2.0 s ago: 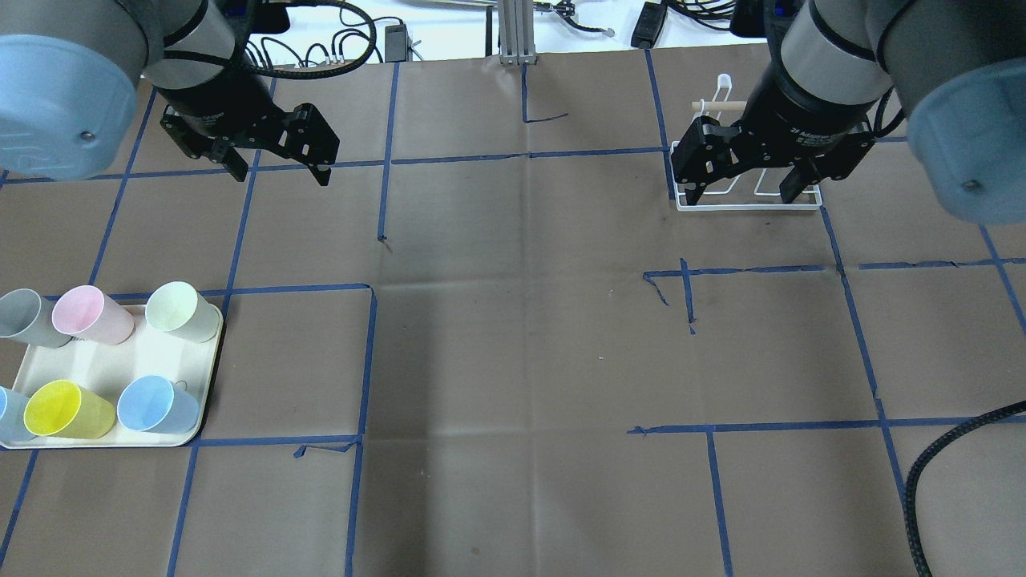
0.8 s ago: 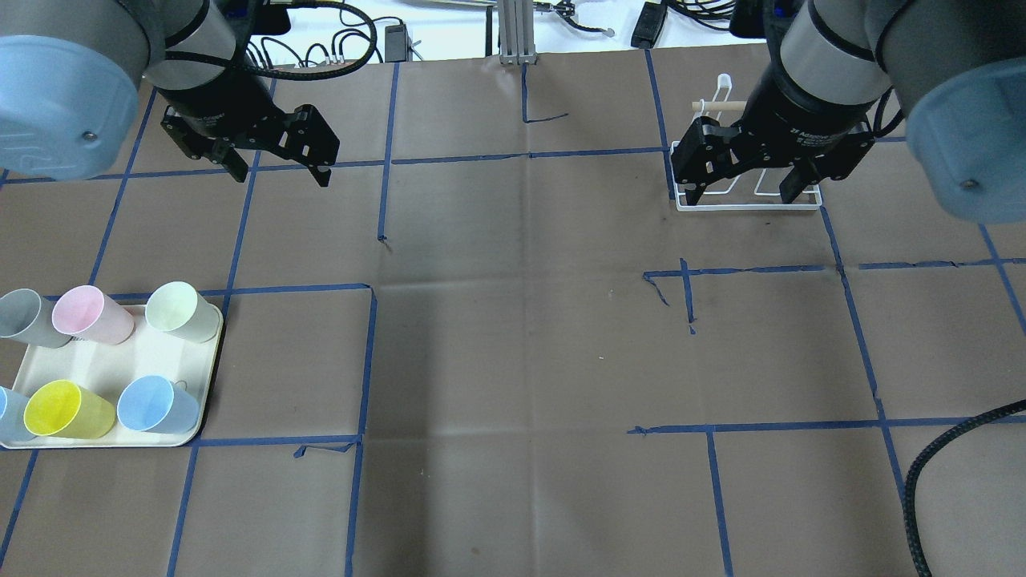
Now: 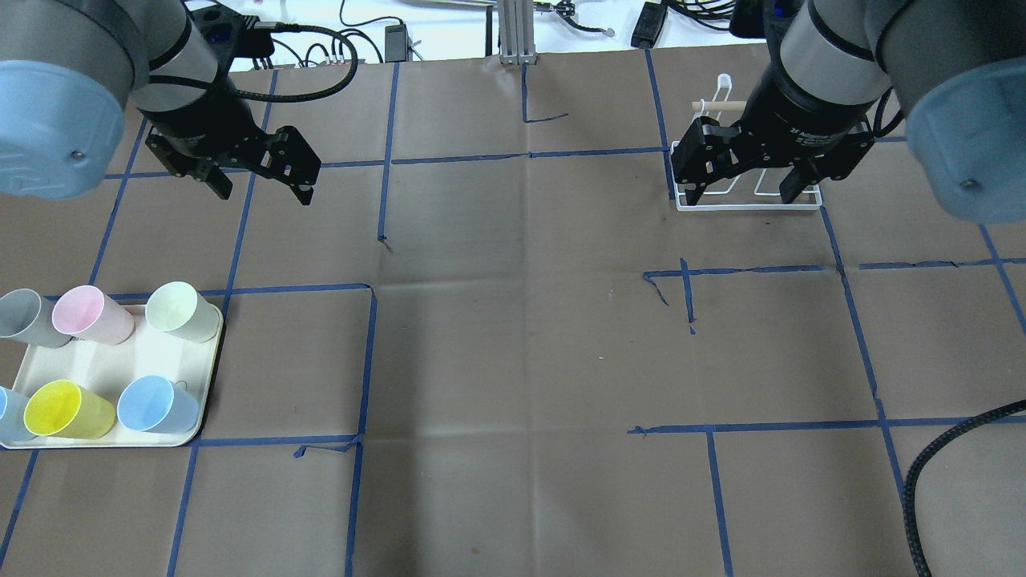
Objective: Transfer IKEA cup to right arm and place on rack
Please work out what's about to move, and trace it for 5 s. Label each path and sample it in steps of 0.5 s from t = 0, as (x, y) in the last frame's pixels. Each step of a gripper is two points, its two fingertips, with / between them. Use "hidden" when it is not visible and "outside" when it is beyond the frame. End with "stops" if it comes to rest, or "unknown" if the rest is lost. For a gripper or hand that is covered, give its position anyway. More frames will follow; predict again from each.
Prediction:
white plastic cup: (183, 313) (183, 313) (183, 313) (183, 313) (183, 313) (183, 313) (183, 313) (180, 318) (172, 316) (159, 266) (142, 192)
robot's left gripper: (230, 194)/(304, 199) (171, 215)/(242, 219) (118, 233)/(185, 240) (131, 254)/(194, 262) (156, 278)/(213, 284) (163, 311)/(218, 312) (153, 320)/(209, 320) (164, 322)/(203, 322) (189, 314)/(193, 314) (173, 262)/(174, 262) (146, 182)/(147, 182)
robot's right gripper: (692, 198)/(778, 198) (692, 198)/(778, 197) (692, 197)/(778, 196) (692, 197)/(778, 197) (692, 197)/(778, 196) (692, 198)/(778, 197) (692, 199)/(778, 197) (692, 198)/(777, 197) (692, 198)/(777, 197) (690, 193)/(775, 192) (683, 127)/(768, 130)

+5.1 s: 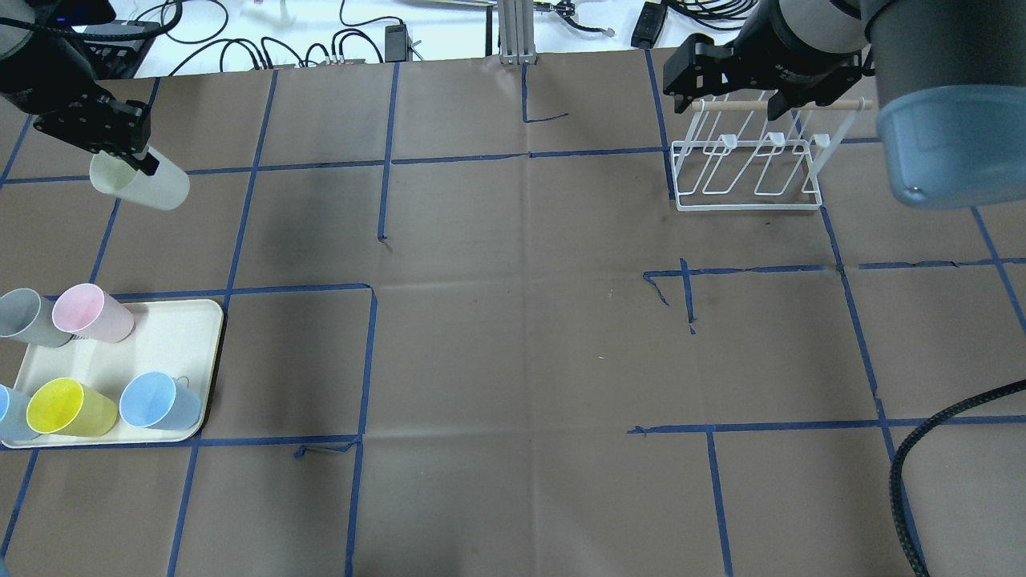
white plastic cup: (139, 180) (242, 116) (344, 69) (433, 75) (491, 98) (516, 117) (540, 135) stops
robot's left gripper: (152, 171)/(153, 171) (238, 109)/(239, 109) (349, 66)/(350, 66) (429, 91)/(430, 91) (501, 126)/(502, 127) (526, 157)/(527, 158) (536, 164)/(537, 165) stops
robot's right gripper: (680, 110)/(764, 117) (651, 60)/(720, 101) (612, 49)/(650, 116) (609, 39)/(618, 121) (604, 60)/(610, 138) (590, 85)/(598, 158) (586, 102)/(594, 173) (575, 107)/(585, 177) (557, 108)/(569, 178) (544, 100)/(557, 169) (543, 98)/(555, 166)

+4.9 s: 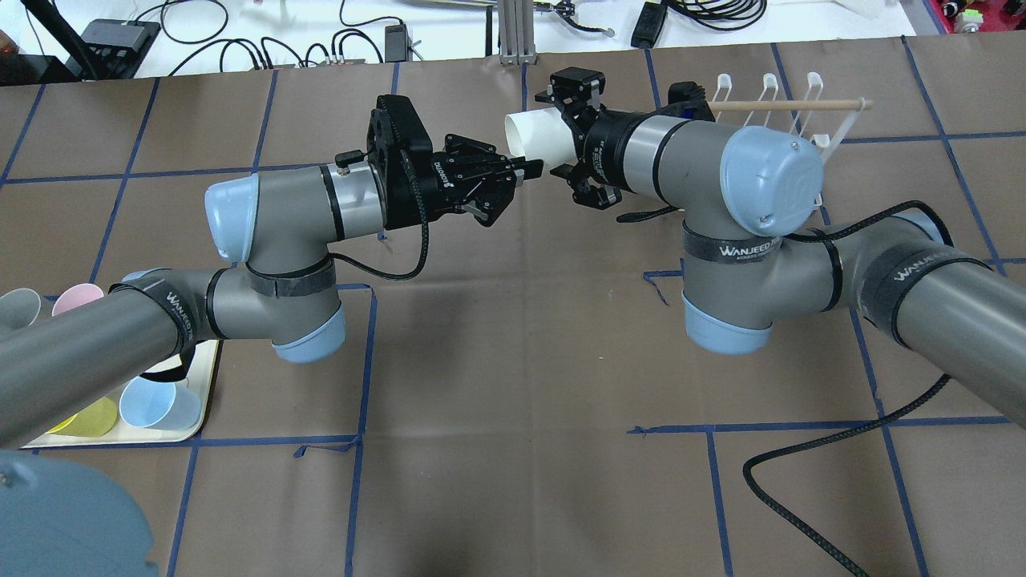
white plastic cup: (545, 138) (542, 138) (540, 138) (539, 139) (555, 127) (601, 90) (649, 56) (699, 24) (723, 28) (727, 50) (726, 68)
robot's left gripper: (541, 165)/(542, 166) (541, 164)/(542, 165) (540, 162)/(542, 165) (525, 144)/(549, 176) (485, 135)/(518, 177) (417, 118)/(450, 151) (361, 80)/(407, 88) (334, 123)/(392, 124) (283, 177)/(351, 181) (244, 207)/(320, 210) (172, 261)/(248, 262)
robot's right gripper: (543, 98)/(556, 166) (539, 106)/(549, 159) (537, 107)/(547, 159) (537, 107)/(547, 159) (539, 101)/(548, 152) (586, 54)/(598, 105) (636, 32)/(665, 66) (688, 10)/(732, 22) outside (716, 21)/(761, 21) (715, 42)/(759, 42)

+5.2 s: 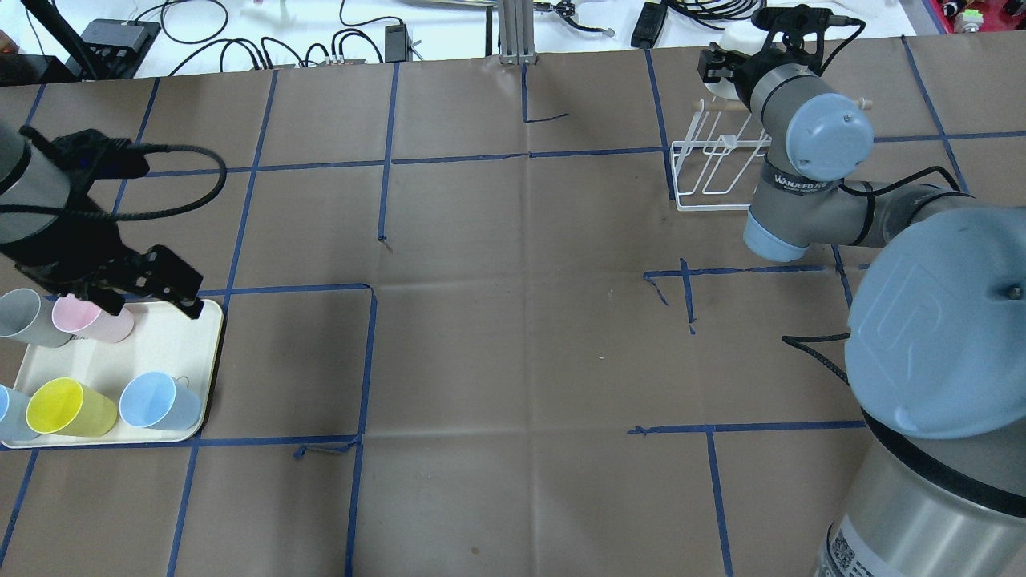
white plastic cup: (725, 75) (720, 93) stops
light blue plastic cup: (159, 401) (159, 401) (159, 401) (159, 401) (159, 401) (155, 397) (138, 377) (121, 358) (156, 281) (217, 173) (278, 66)
robot's left gripper: (126, 307)/(199, 309) (60, 371)/(131, 373) (88, 384)/(155, 385) (127, 386)/(188, 387) (154, 401)/(212, 402) (154, 401)/(207, 402) (173, 403)/(181, 404) (150, 375)/(152, 375) (103, 271)/(105, 271) (163, 137)/(165, 137) (272, 58)/(273, 58)
robot's right gripper: (714, 47)/(758, 48) (711, 51)/(755, 54) (705, 51)/(761, 57) (707, 37)/(765, 42) (690, 1)/(751, 4) outside/(670, 1) (594, 11)/(634, 59) (594, 4)/(609, 74) (594, 8)/(600, 81) stops

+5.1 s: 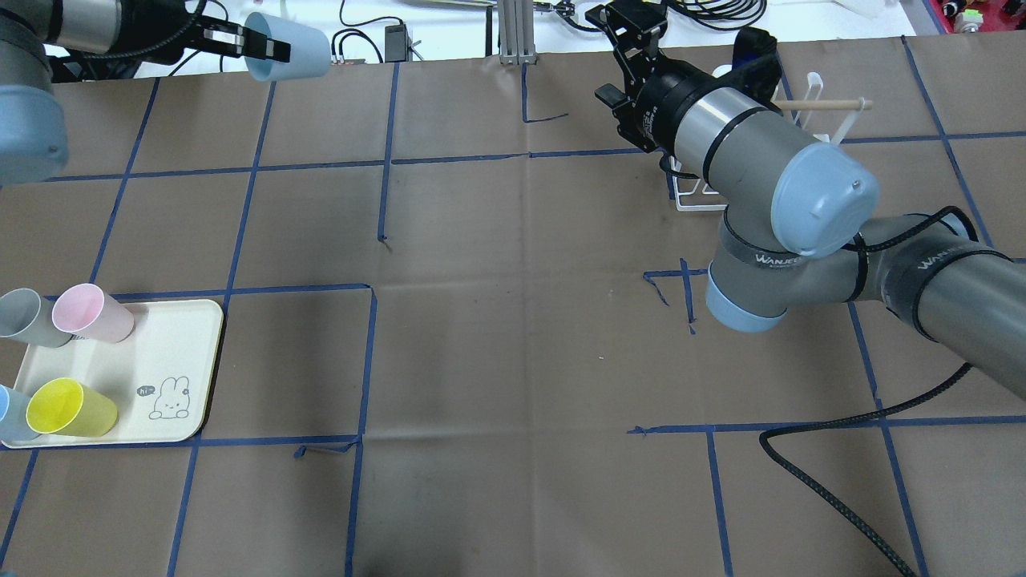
light blue plastic cup: (289, 48) (375, 69) (462, 90) (549, 112) (563, 114) stops
robot's left gripper: (290, 53)/(291, 53) (405, 63)/(406, 63) (504, 120)/(505, 121) (550, 137)/(551, 138) (556, 139)/(557, 140) (560, 141)/(561, 142) (561, 141)/(562, 142) (561, 141)/(562, 142) (561, 141)/(562, 142) (562, 140)/(563, 142) (547, 124)/(570, 154)
robot's right gripper: (594, 15)/(601, 86) (594, 16)/(601, 87) (591, 34)/(598, 102) (591, 41)/(596, 109) (597, 49)/(599, 116) (595, 50)/(598, 118) (578, 59)/(583, 126) (566, 66)/(572, 133) (563, 69)/(570, 130) (560, 75)/(565, 121) (560, 75)/(565, 121)

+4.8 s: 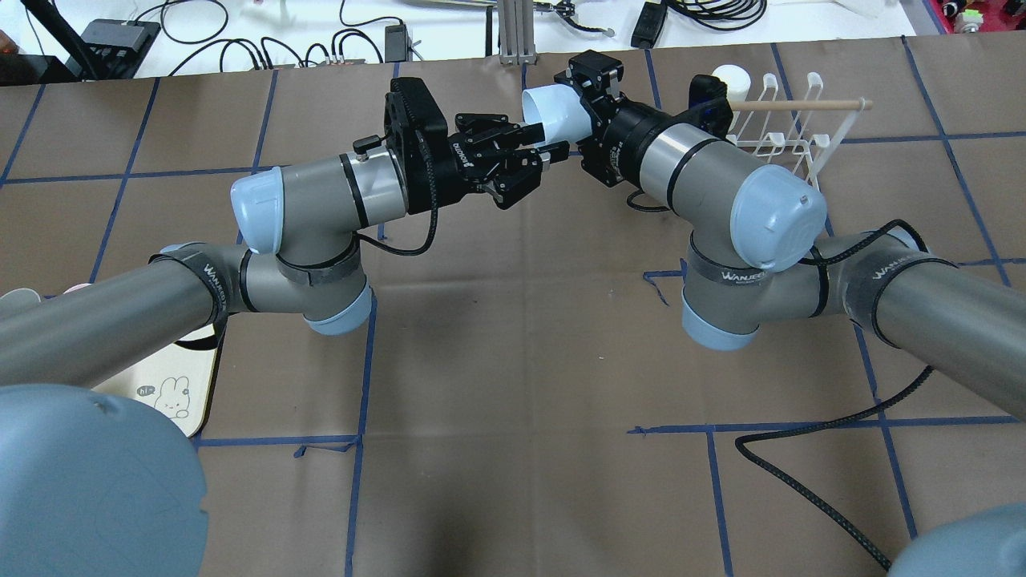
light blue plastic cup: (561, 115) (562, 114) (605, 91) (677, 67) (749, 51) (810, 38) (826, 37) (830, 45) (823, 64) (810, 98) (796, 99)
robot's left gripper: (556, 131)/(568, 147) (530, 116)/(563, 159) (454, 112)/(485, 152) (386, 95)/(422, 123) (329, 132)/(376, 133) (323, 170)/(376, 169) (286, 167)/(352, 168) (248, 202)/(323, 205) (241, 198)/(318, 202) stops
robot's right gripper: (560, 75)/(565, 121) (560, 74)/(565, 120) (595, 46)/(604, 90) (681, 23)/(709, 47) (747, 17)/(787, 15) (791, 4)/outside (813, 3)/outside (807, 18)/(846, 13) (798, 39)/(836, 35) (788, 47)/(839, 42) (792, 39)/(851, 33)

